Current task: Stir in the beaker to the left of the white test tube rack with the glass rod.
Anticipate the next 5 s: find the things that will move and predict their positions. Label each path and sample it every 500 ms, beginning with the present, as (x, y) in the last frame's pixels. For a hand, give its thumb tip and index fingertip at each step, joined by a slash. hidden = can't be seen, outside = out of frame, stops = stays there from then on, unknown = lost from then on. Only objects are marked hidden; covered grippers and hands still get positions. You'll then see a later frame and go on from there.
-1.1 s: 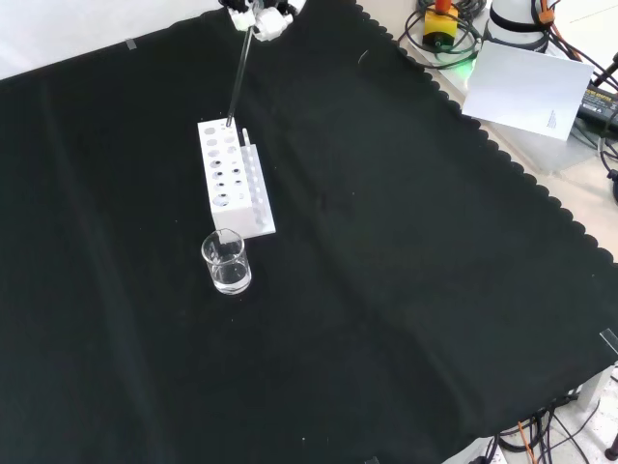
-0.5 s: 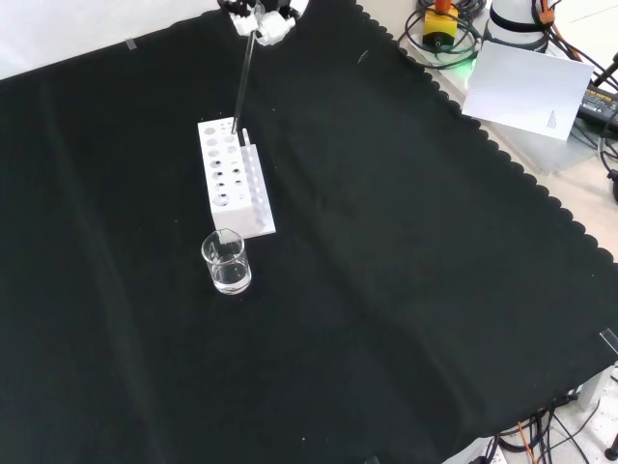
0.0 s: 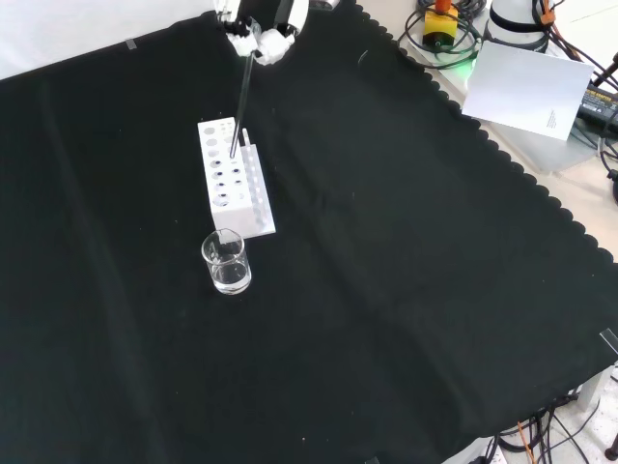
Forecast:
glass rod: (244, 91) (248, 122) (250, 141) (245, 168) (228, 182) (222, 190) (220, 200) (221, 208) (227, 216) (215, 219) (218, 213)
white robot hand: (261, 54)/(247, 48) (265, 84)/(251, 80) (267, 104)/(254, 101) (259, 134)/(246, 131) (240, 148)/(227, 147) (232, 158)/(219, 158) (229, 171)/(215, 171) (227, 182)/(213, 184) (233, 194)/(219, 196) (221, 200)/(208, 203) (225, 188)/(212, 191)

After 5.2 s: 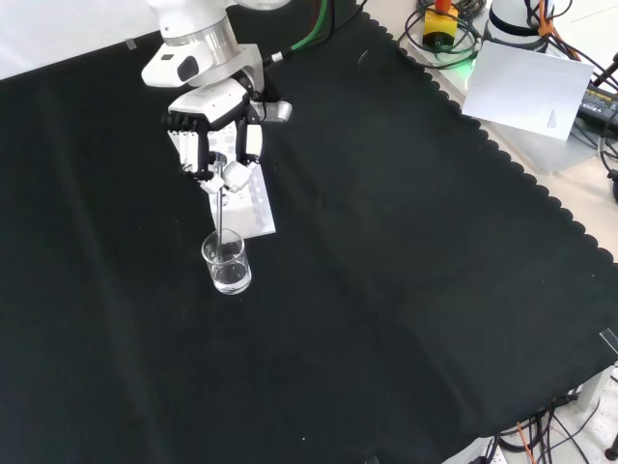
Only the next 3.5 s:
glass rod: (219, 210) (235, 217) (231, 213) (222, 206) (231, 204) (227, 210) (217, 207) (218, 200)
white robot hand: (227, 184)/(213, 186) (245, 195)/(231, 198) (240, 189)/(226, 191) (229, 178)/(216, 180) (240, 175)/(227, 177) (236, 185)/(223, 187) (225, 179)/(211, 181) (227, 167)/(214, 168)

